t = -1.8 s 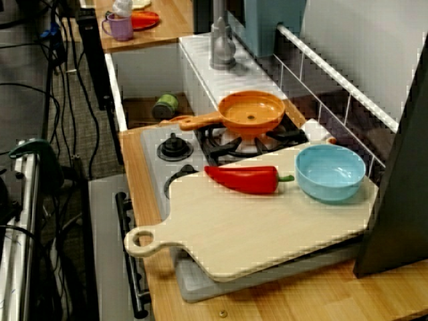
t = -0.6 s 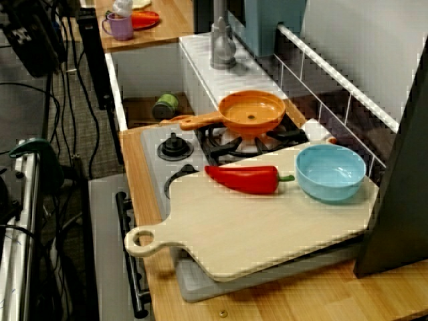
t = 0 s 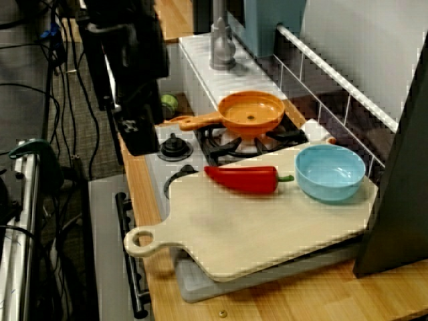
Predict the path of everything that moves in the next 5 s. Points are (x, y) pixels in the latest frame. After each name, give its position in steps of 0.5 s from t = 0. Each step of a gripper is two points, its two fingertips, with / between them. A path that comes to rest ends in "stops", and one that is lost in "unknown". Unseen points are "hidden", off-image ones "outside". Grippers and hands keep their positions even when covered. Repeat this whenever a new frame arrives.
black robot gripper: (144, 152)/(154, 122) (184, 153)/(188, 124) (224, 154)/(222, 125) (243, 163)/(239, 133) (248, 172)/(244, 141) (249, 173)/(244, 142) (252, 173)/(247, 142) (260, 175)/(255, 144) (263, 182)/(257, 150) (258, 190)/(253, 161) (256, 195)/(251, 171)

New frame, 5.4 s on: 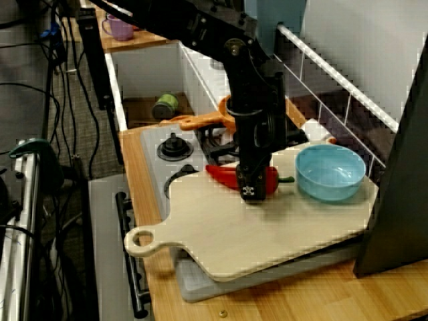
red chili pepper: (248, 179) (247, 149) (246, 119) (245, 90) (239, 91) (233, 100) stops
black robot gripper: (253, 199)/(249, 179) (255, 167)/(249, 148) (257, 135)/(250, 117) (259, 103)/(250, 86) (253, 102)/(243, 84) (246, 109)/(234, 88) (254, 118)/(241, 95) (266, 127)/(252, 102) (286, 136)/(268, 111) (312, 147)/(290, 121) (318, 157)/(294, 130)

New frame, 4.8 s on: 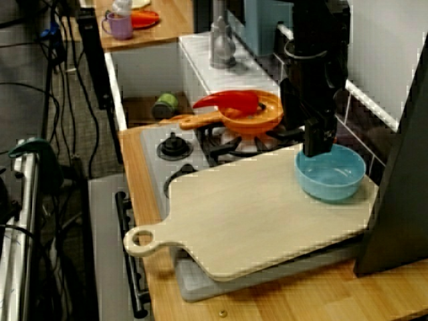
light blue bowl: (330, 173) (330, 173) (330, 173) (330, 173) (330, 173) (328, 173) (319, 177) (301, 176) (275, 175) (253, 174) (231, 172)
black robot gripper: (318, 154)/(294, 128) (318, 160)/(294, 133) (318, 165)/(294, 138) (317, 170)/(294, 143) (316, 175)/(294, 147) (311, 169)/(299, 153) (308, 162)/(302, 154) (291, 161)/(285, 153) (265, 158)/(261, 150) (245, 158)/(240, 150) (225, 156)/(220, 148)

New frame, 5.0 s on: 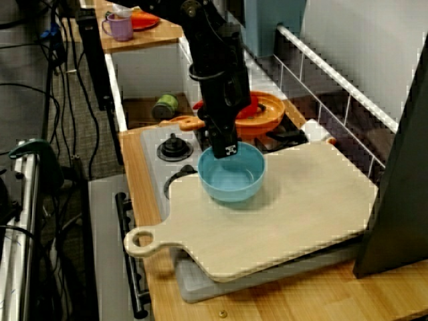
light blue bowl: (231, 172) (224, 173) (217, 174) stops
black robot gripper: (225, 156)/(220, 148) (223, 156)/(214, 143) (221, 156)/(209, 139) (222, 151)/(209, 130) (214, 141)/(203, 117) (193, 132)/(184, 108) (175, 139)/(171, 114) (162, 152)/(162, 126) (157, 166)/(158, 138) (157, 178)/(158, 149) (157, 187)/(159, 158)

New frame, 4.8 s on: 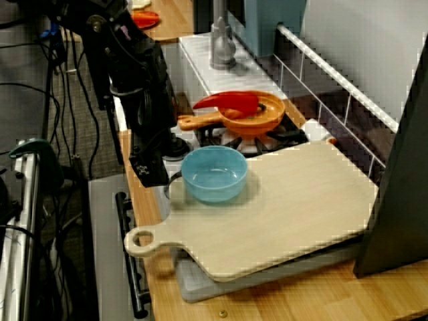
light blue bowl: (214, 174) (214, 174) (219, 174) (232, 174) (246, 174) (266, 173) (283, 172) (296, 171) (306, 171) (316, 170) (322, 169)
black robot gripper: (156, 185)/(158, 156) (159, 191)/(161, 161) (167, 194)/(168, 165) (184, 190)/(183, 168) (200, 186)/(198, 170) (221, 184)/(218, 172) (239, 187)/(234, 174) (251, 183)/(247, 171) (260, 175)/(255, 163) (270, 172)/(264, 160) (274, 169)/(268, 156)

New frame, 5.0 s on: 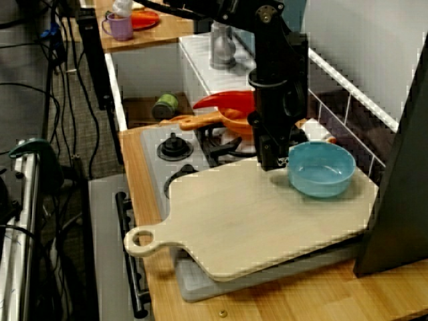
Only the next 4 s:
black robot gripper: (274, 169)/(268, 156) (252, 142)/(244, 126) (229, 115)/(220, 97) (224, 103)/(213, 84) (230, 101)/(218, 83) (236, 100)/(222, 82) (237, 103)/(224, 85) (239, 110)/(226, 91) (241, 119)/(229, 99)

